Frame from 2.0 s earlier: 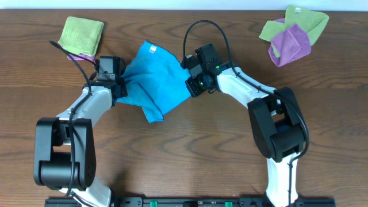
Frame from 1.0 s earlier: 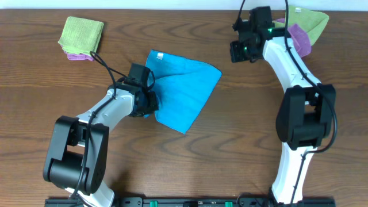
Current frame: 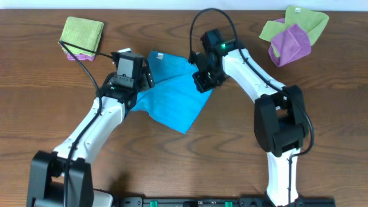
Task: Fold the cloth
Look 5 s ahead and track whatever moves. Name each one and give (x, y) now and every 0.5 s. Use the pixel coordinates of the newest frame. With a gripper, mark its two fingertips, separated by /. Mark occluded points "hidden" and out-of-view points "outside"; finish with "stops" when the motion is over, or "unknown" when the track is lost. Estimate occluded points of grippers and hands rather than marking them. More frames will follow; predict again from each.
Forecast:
blue cloth: (178, 90) (178, 90) (200, 90) (204, 89) (204, 89) (204, 89) (204, 89) (204, 89) (204, 90) (206, 85) (205, 76)
robot's left gripper: (122, 78)/(145, 72) (120, 79)/(144, 73) (124, 80)/(147, 75) (137, 94)/(158, 91) (155, 113)/(169, 112) (155, 118)/(169, 115) (156, 121)/(170, 118) (164, 123)/(177, 120) (170, 125)/(170, 125) (173, 99)/(173, 99) (169, 74)/(169, 74)
robot's right gripper: (198, 90)/(198, 90) (200, 97)/(200, 97) (232, 90)/(232, 90) (230, 82)/(230, 82) (241, 100)/(249, 99) (236, 117)/(248, 120) (234, 122)/(249, 127) (228, 122)/(241, 127) (236, 129)/(236, 129) (240, 105)/(240, 105) (238, 82)/(238, 82)

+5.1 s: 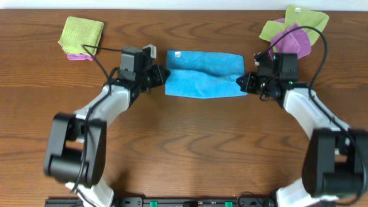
blue cloth: (205, 75) (205, 64) (205, 66) (205, 66) (205, 66) (203, 67) (193, 74) (183, 81) stops
robot's left gripper: (169, 71)/(169, 71) (165, 46)/(165, 46) (168, 67)/(168, 66) (167, 57)/(168, 57) (175, 65)/(175, 65) (172, 67)/(172, 68) (158, 79)/(158, 79) (147, 82)/(148, 82) stops
robot's right gripper: (237, 79)/(237, 79) (235, 56)/(235, 56) (235, 71)/(235, 71) (242, 60)/(242, 61) (234, 65)/(234, 65) (234, 71)/(234, 71) (214, 80)/(214, 80) (213, 88)/(213, 88) (226, 64)/(244, 64) (214, 83)/(229, 86) (208, 83)/(221, 85)

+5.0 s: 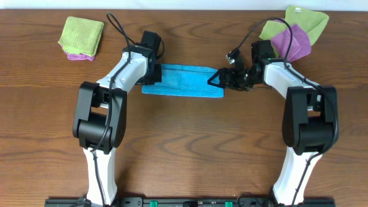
blue cloth: (183, 81) (204, 80) (211, 80) (204, 81) (203, 81) (203, 81) (203, 81) (203, 81) (197, 78) (167, 52) (91, 7)
robot's left gripper: (149, 80)/(149, 80) (150, 66)/(151, 66) (139, 41)/(140, 41) (134, 41)/(137, 41) (125, 40)/(129, 40) (154, 69)/(176, 66) (173, 85)/(189, 80) (181, 92)/(197, 86) (187, 93)/(192, 90) (166, 46)/(166, 45) (77, 10)/(77, 10)
robot's right gripper: (208, 83)/(221, 85) (223, 89)/(223, 89) (231, 70)/(231, 70) (205, 80)/(206, 80) (184, 88)/(192, 86) (221, 69)/(221, 69) (227, 65)/(227, 65) (222, 77)/(222, 77) (212, 79)/(212, 79) (225, 71)/(225, 71) (225, 66)/(225, 66)

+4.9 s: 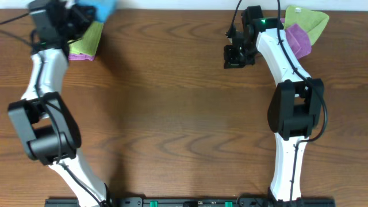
blue cloth: (96, 6) (71, 13) (75, 25) (78, 34) stops
robot's left gripper: (89, 9)/(89, 9) (72, 12)/(72, 12) (80, 28)/(81, 27) (76, 49)/(89, 33) (70, 57)/(83, 39) (68, 55)/(96, 43) (89, 111)/(124, 110) (96, 126)/(128, 124) (93, 128)/(125, 125) (87, 133)/(118, 131) (97, 136)/(125, 134)
robot's right gripper: (225, 66)/(225, 66) (225, 63)/(225, 63) (225, 62)/(225, 62) (225, 63)/(225, 63) (225, 66)/(225, 66) (262, 46)/(262, 46) (293, 104)/(293, 104) (269, 135)/(307, 126) stops

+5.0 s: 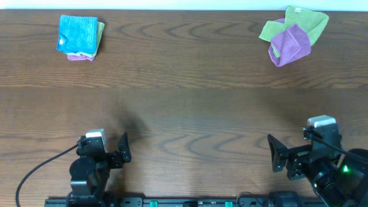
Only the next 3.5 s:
robot's right gripper: (269, 136)/(307, 127) (269, 136)/(307, 127) (269, 136)/(307, 127) (264, 136)/(300, 126) (255, 144)/(287, 136) (250, 151)/(279, 143) stops

